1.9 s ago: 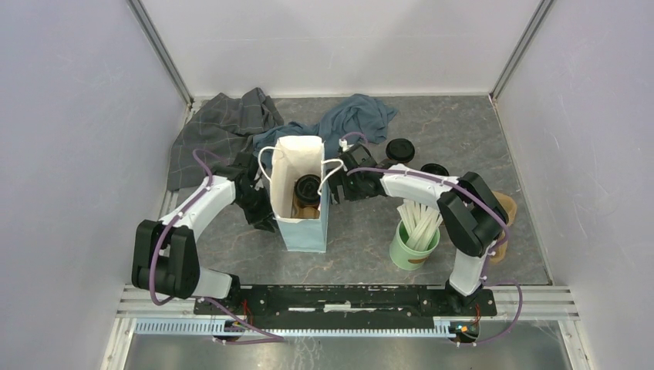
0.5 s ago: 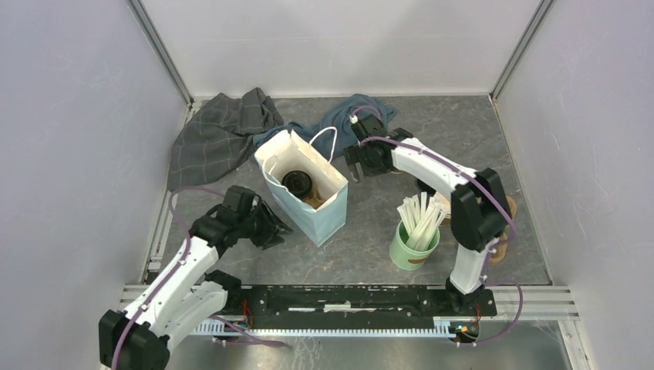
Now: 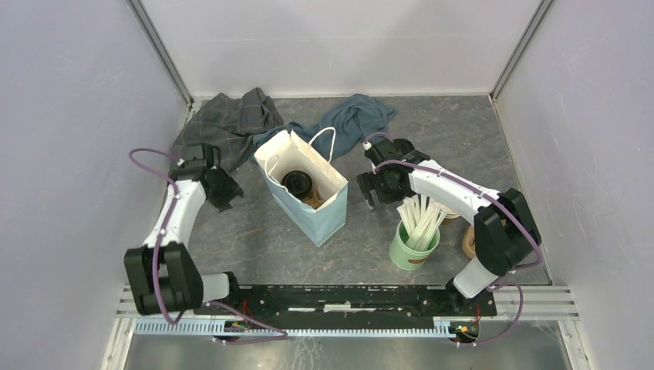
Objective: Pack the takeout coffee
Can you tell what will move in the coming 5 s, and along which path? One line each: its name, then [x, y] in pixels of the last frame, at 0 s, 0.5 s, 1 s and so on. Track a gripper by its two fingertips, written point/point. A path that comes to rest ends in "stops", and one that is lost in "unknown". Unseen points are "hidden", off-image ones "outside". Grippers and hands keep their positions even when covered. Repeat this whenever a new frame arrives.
robot's left gripper: [232, 205]/[242, 196] [252, 175]/[255, 171] [269, 189]/[272, 186] [269, 214]/[272, 210] [260, 228]/[269, 218] [234, 195]/[255, 183] stops
robot's right gripper: [371, 209]/[397, 199] [354, 231]/[379, 225] [343, 217]/[368, 216] [347, 196]/[373, 194] [362, 185]/[389, 176] [390, 137]/[420, 132] [394, 146]/[422, 142] [391, 148]/[417, 144] stops

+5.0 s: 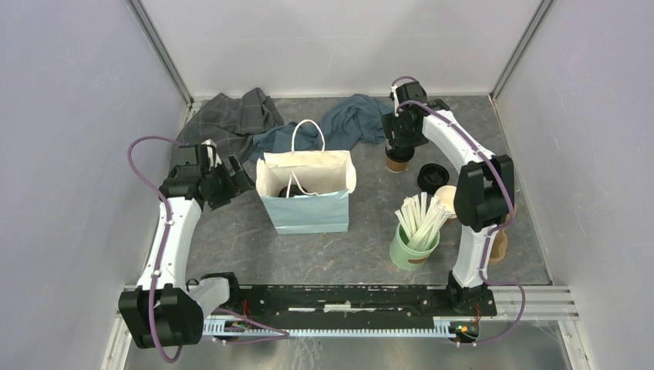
light blue paper bag: [306, 191] [306, 191] [306, 191] [306, 191] [305, 191] [304, 189] [302, 188] [294, 189] [295, 194] [296, 200] [298, 202]
brown coffee cup with black lid: [400, 154] [402, 143] [390, 130] [372, 127] [354, 141] [336, 157] [320, 171] hidden hidden hidden hidden
robot's left gripper: [231, 200]/[254, 186] [212, 164]/[234, 142] [251, 173]/[266, 163] [250, 170]/[267, 164] [263, 168]/[269, 166] [270, 163]/[270, 163] [269, 157]/[269, 157] [266, 163]/[266, 163] [260, 173]/[260, 173] [256, 183]/[256, 183] [255, 191]/[255, 191]
robot's right gripper: [391, 149]/[412, 145] [406, 143]/[429, 138] [392, 140]/[411, 126] [386, 136]/[402, 117] [359, 155]/[372, 131] [330, 168]/[338, 139] [322, 186]/[329, 156] [307, 212]/[311, 182] [309, 214]/[311, 184] [311, 218]/[306, 190] [315, 218]/[307, 192]

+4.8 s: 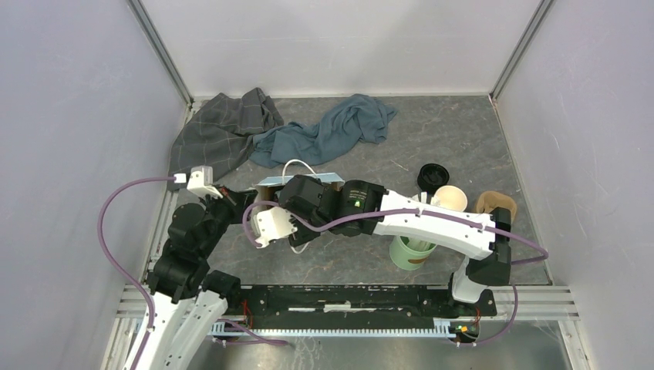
robot's right gripper: [311, 217]/[303, 190] [320, 209]/[313, 184] [321, 201]/[313, 176] [321, 204]/[311, 181] [321, 200]/[311, 177] [322, 198]/[312, 175] [321, 200]/[310, 178] [318, 194]/[309, 172] [317, 193]/[308, 171] [319, 185]/[311, 163] [319, 185]/[312, 163]

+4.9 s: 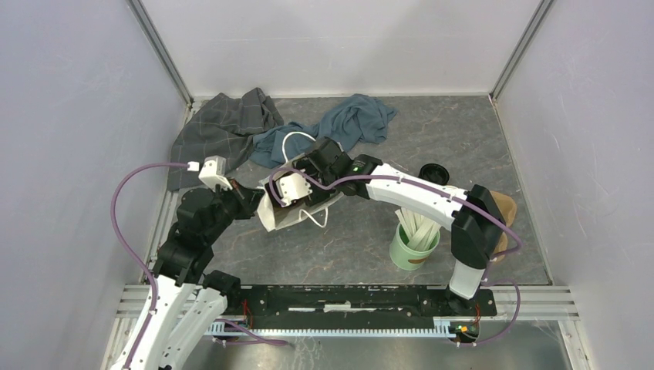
robot's left gripper: [263, 190]/[263, 190] [264, 189]/[264, 189] [263, 189]/[263, 189] [263, 189]/[263, 189] [262, 195]/[262, 195] [256, 203]/[267, 201] [262, 200]/[267, 200] [268, 203]/[268, 203] stops
robot's right gripper: [320, 184]/[312, 162] [317, 188]/[310, 166] [315, 187]/[308, 165] [317, 187]/[311, 164] [319, 211]/[314, 188] [319, 209]/[318, 185] [319, 207]/[318, 183] [323, 199]/[320, 175] [320, 195]/[314, 172] stops

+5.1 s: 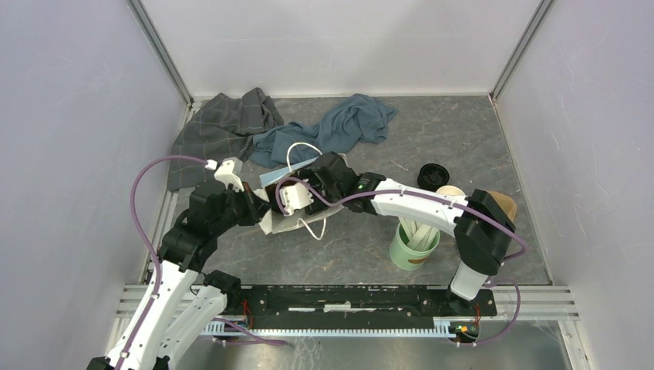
light blue paper bag: [302, 196] [302, 197] [305, 199] [312, 205] [320, 210] stops
robot's left gripper: [270, 204]/[270, 204] [271, 205]/[271, 205] [276, 205]/[276, 205] [283, 204]/[283, 204] [286, 210]/[286, 210] [283, 206]/[283, 206] [281, 203]/[281, 203] [284, 201]/[284, 201] stops
robot's right gripper: [318, 191]/[312, 169] [318, 194]/[312, 172] [318, 195]/[313, 172] [326, 209]/[323, 185] [335, 228]/[333, 204] [333, 232]/[331, 209] [331, 230]/[330, 207] [333, 234]/[334, 209] [324, 217]/[331, 187] [321, 187]/[337, 157] [387, 165]/[420, 148]

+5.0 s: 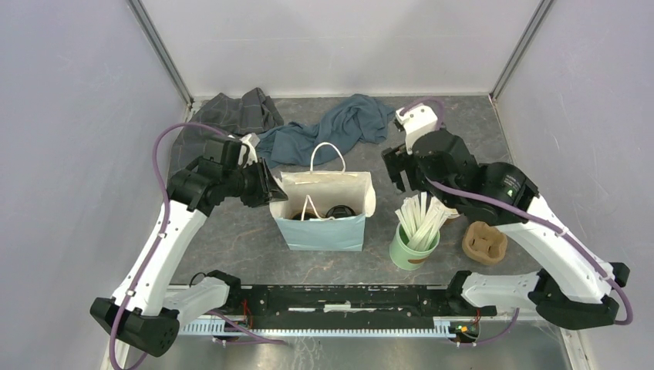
white paper-wrapped straw: [412, 224] [412, 224] [412, 224] [411, 222] [394, 200] [348, 161] [314, 192] [306, 199] stops
robot's right gripper: [391, 170]/[421, 154] [393, 210]/[403, 204] [394, 219]/[402, 214] [400, 214]/[400, 214] [415, 172]/[415, 172] [354, 147]/[354, 147] [332, 182]/[332, 182] [349, 182]/[364, 165] [403, 218]/[413, 212] [396, 219]/[406, 214] [395, 217]/[404, 213]

